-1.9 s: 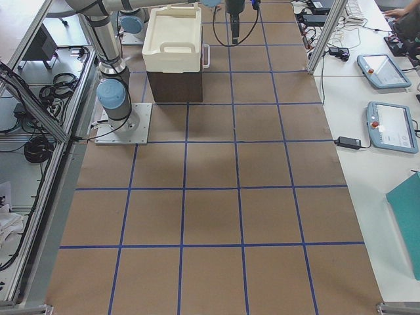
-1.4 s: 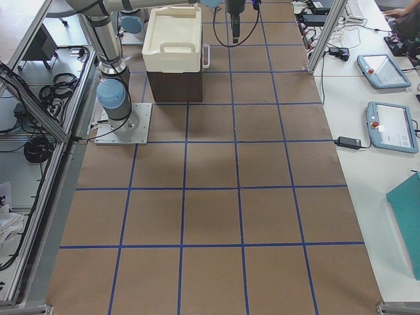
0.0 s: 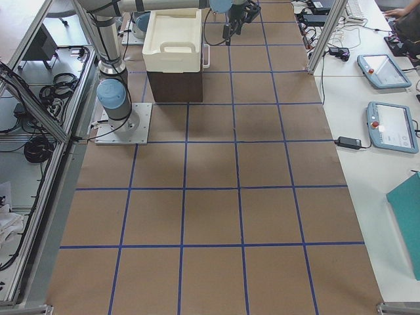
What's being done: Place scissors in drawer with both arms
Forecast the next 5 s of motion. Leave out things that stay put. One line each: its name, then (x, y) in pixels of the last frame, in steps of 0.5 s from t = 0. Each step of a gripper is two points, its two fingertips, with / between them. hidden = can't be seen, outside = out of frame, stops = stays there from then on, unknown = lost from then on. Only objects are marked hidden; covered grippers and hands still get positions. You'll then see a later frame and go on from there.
robot's left gripper: outside outside/(212, 0) (222, 6)/(210, 6) (221, 11)/(210, 11) (221, 13)/(209, 13) (220, 13)/(210, 14) (220, 14)/(212, 14) stops
robot's right gripper: (238, 36)/(228, 46) (234, 41)/(221, 46) (229, 47)/(215, 49) (225, 53)/(211, 52) (224, 55)/(210, 54) (222, 57)/(208, 55) (221, 58)/(207, 55) (221, 59)/(207, 56) stops

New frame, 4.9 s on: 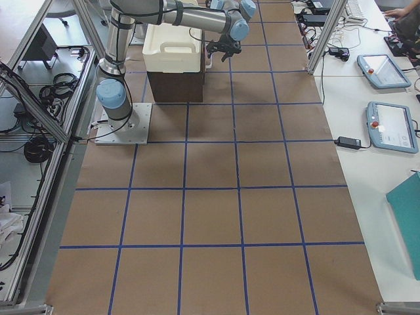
wooden drawer with white handle: (190, 59) (192, 59) (193, 60) (196, 60) (199, 60) (203, 60) (206, 60) (209, 60) (211, 60) (214, 60) (216, 61)
robot's left gripper: (219, 15)/(214, 16) (219, 15)/(214, 15) (221, 11)/(217, 11) (228, 2)/(223, 2) outside outside outside (229, 0)/(223, 0) stops
robot's right gripper: (221, 62)/(208, 59) (222, 62)/(208, 59) (225, 61)/(211, 59) (228, 61)/(214, 61) (232, 61)/(219, 61) (235, 61)/(222, 62) (238, 62)/(225, 63) (241, 62)/(228, 64) (243, 63)/(230, 64) (246, 61)/(234, 63) (249, 61)/(236, 63)

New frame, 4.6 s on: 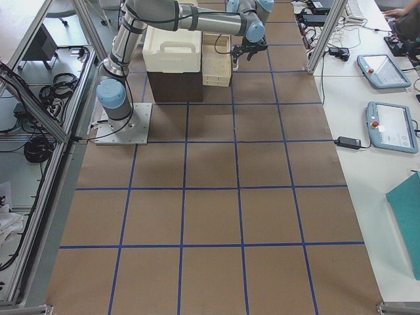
robot's left gripper: outside outside outside outside (233, 2)/(227, 3) (232, 8)/(226, 9) (232, 16)/(226, 17) (230, 30)/(224, 31) (229, 45)/(223, 45) (224, 54)/(218, 54) (219, 57)/(213, 57)
robot's right gripper: (247, 61)/(234, 63) (249, 61)/(237, 63) (251, 62)/(238, 65) (253, 61)/(241, 64) (254, 60)/(242, 64) (252, 55)/(239, 59) (253, 42)/(246, 51) (249, 39)/(249, 50) (243, 36)/(245, 47) (240, 31)/(243, 44) (238, 32)/(241, 45)

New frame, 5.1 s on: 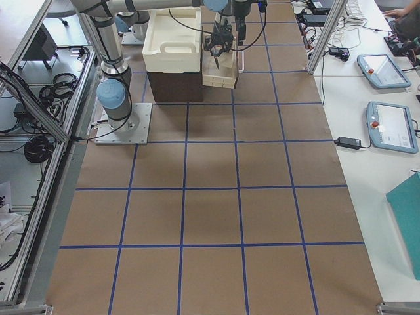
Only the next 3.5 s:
robot's left gripper: (218, 58)/(212, 57) (219, 57)/(210, 57) (223, 55)/(207, 54) (229, 40)/(212, 41) (234, 8)/(219, 12) outside outside outside

